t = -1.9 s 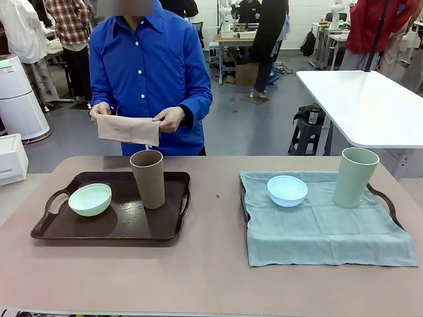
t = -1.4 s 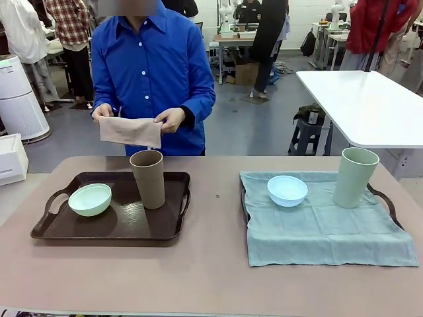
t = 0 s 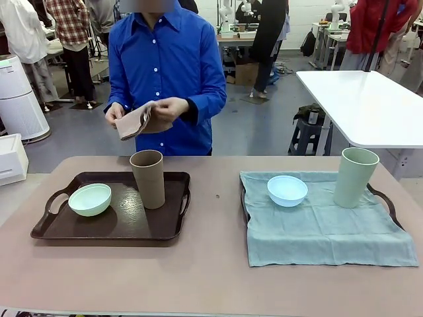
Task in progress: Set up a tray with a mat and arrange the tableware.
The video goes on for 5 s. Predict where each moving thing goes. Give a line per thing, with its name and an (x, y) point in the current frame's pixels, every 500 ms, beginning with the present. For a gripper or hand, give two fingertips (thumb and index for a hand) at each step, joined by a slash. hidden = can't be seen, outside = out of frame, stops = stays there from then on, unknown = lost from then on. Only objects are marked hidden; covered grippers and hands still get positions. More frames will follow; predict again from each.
beige cloth mat: (141, 121) (155, 122) (147, 124) (149, 125) (152, 124) (152, 124) (153, 123) (156, 126) (157, 126) (153, 118) (147, 118)
hand on the left: (120, 118)/(116, 125) (130, 112)/(132, 119) (135, 92)/(135, 99) (138, 93)/(134, 100) (144, 89)/(142, 97) (144, 90)/(142, 98) (145, 89)/(144, 97) (136, 91)/(136, 98) (121, 92)/(121, 100) (107, 82)/(110, 92) (122, 67)/(123, 76)
hand on the right: (155, 104)/(153, 110) (149, 95)/(143, 100) (143, 98)/(138, 102) (144, 94)/(140, 99) (148, 87)/(148, 96) (150, 91)/(149, 95) (151, 91)/(152, 97) (165, 95)/(166, 102) (185, 100)/(186, 107) (199, 112)/(200, 120) (189, 119)/(191, 127)
robot's left gripper: outside (1, 104)/outside outside (11, 100)/outside (35, 114)/(3, 124) (36, 114)/(4, 124) (53, 118)/(21, 124) (61, 135)/(23, 127) (65, 144)/(30, 137) (62, 144)/(26, 137) (64, 163)/(34, 159)
robot's right gripper: outside outside (402, 85)/(403, 67) (300, 125)/(296, 124) (263, 134)/(244, 139) (263, 132)/(244, 137) (250, 134)/(233, 144) (203, 158)/(196, 175) (190, 161)/(185, 178) (188, 163)/(186, 181) (181, 162)/(181, 180)

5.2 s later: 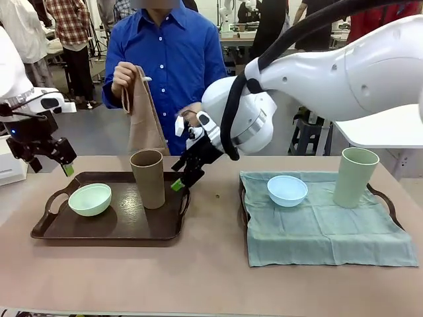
light green bowl: (90, 199) (90, 199) (90, 199) (90, 199) (90, 199) (90, 199) (91, 198) (85, 186) (62, 156) (44, 134) (44, 135)
tall brown cup: (149, 179) (149, 179) (149, 179) (147, 180) (145, 181) (145, 180) (146, 180) (148, 167) (149, 139) (149, 121) (150, 121)
beige cloth mat: (145, 121) (153, 124) (156, 128) (156, 130) (156, 132) (156, 135) (154, 134) (151, 113) (141, 119) (130, 151) (120, 186)
hand on the left: (136, 68)/(135, 76) (149, 79)/(145, 83) (149, 82)/(141, 87) (151, 85)/(145, 90) (153, 88)/(149, 94) (133, 93)/(131, 99) (114, 90)/(112, 98) (96, 66)/(94, 74) (76, 77)/(71, 83) (62, 116)/(54, 122) (55, 150)/(48, 157)
hand on the right: (181, 111)/(184, 118) (152, 84)/(153, 89) (157, 85)/(155, 89) (157, 88)/(155, 92) (158, 91)/(155, 94) (175, 103)/(175, 109) (194, 100)/(195, 107) (208, 69)/(210, 76) (203, 87)/(205, 94) (191, 132)/(194, 140) (189, 158)/(196, 167)
robot's left gripper: (69, 173)/(39, 170) (72, 184)/(44, 181) (75, 192)/(47, 189) (86, 195)/(59, 194) (82, 200)/(73, 200) (78, 198)/(76, 198) (78, 198)/(76, 198) (74, 193)/(72, 192) (42, 148)/(41, 148) (21, 133)/(20, 133) (23, 133)/(21, 133)
robot's right gripper: (174, 170)/(174, 187) (160, 178)/(160, 195) (153, 177)/(152, 194) (148, 178)/(148, 194) (144, 183)/(144, 193) (143, 187)/(143, 190) (145, 182)/(145, 191) (147, 171)/(147, 186) (153, 137)/(151, 155) (150, 118)/(149, 139) (153, 123)/(151, 143)

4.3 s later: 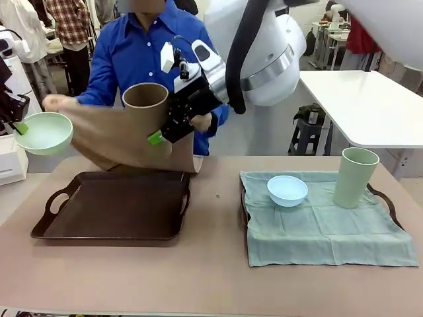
light green bowl: (44, 133) (44, 134) (44, 135) (44, 135) (44, 135) (44, 135) (44, 138) (53, 157) (73, 177) (87, 183) (92, 190)
tall brown cup: (149, 120) (150, 121) (150, 122) (150, 122) (150, 122) (150, 122) (152, 126) (154, 142) (150, 158) (150, 169) (154, 176)
beige cloth mat: (133, 137) (124, 172) (114, 206) (110, 219) stops
hand on the left: (65, 102)/(57, 108) (58, 136)/(51, 143) (51, 171)/(45, 178) (62, 178)/(55, 184) (84, 168)/(77, 170) (112, 152)/(105, 157) outside outside outside (157, 135)/(155, 142) (173, 128)/(174, 136)
hand on the right: (192, 122)/(194, 129) (190, 148)/(195, 156) (187, 174)/(196, 183) (187, 179)/(195, 186) (188, 169)/(192, 173) (194, 148)/(195, 152) (184, 143)/(186, 146) outside outside outside outside
robot's left gripper: (23, 132)/(21, 132) (23, 133)/(21, 133) (23, 133)/(21, 133) (23, 133)/(21, 133) (23, 133)/(21, 133) (23, 133)/(21, 133) (23, 134)/(21, 134) (38, 160)/(36, 160) (56, 177)/(55, 176) (74, 184)/(73, 184) (77, 189)/(76, 189)
robot's right gripper: (151, 120)/(150, 141) (153, 123)/(152, 143) (152, 122)/(151, 143) (152, 122)/(151, 142) (152, 122)/(151, 143) (152, 122)/(151, 143) (153, 123)/(151, 143) (156, 148)/(156, 166) (147, 156)/(148, 173) (147, 170)/(148, 187) (152, 177)/(153, 192)

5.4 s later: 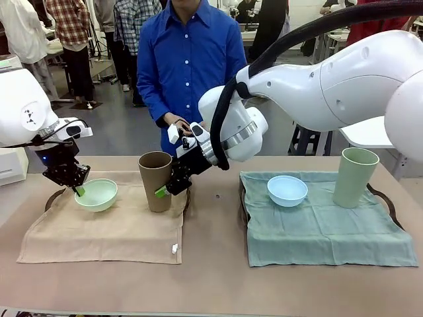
hand on the left: (186, 123)/(188, 131) (194, 122)/(191, 130) (187, 126)/(184, 134) (184, 130)/(181, 136) (169, 139)/(166, 146) (154, 149)/(150, 157) stops
hand on the right: (198, 125)/(197, 133) (198, 124)/(198, 132) (187, 127)/(185, 137) (184, 130)/(183, 140) (197, 140)/(199, 147) (218, 151)/(222, 156) stops
robot's left gripper: (83, 193)/(77, 193) (87, 194)/(72, 194) (84, 192)/(65, 192) (64, 178)/(43, 175) (59, 141)/(37, 136) (58, 134)/(35, 129) (58, 136)/(35, 131) (58, 136)/(36, 131) (55, 130)/(36, 134) (15, 85)/(14, 111) outside
robot's right gripper: (156, 180)/(156, 195) (163, 181)/(162, 197) (183, 186)/(176, 197) (217, 169)/(202, 174) (306, 141)/(274, 148) (314, 132)/(281, 140) (312, 135)/(280, 142) (312, 135)/(280, 142) (336, 134)/(302, 131) (400, 123)/(386, 90) (407, 101)/(414, 67)

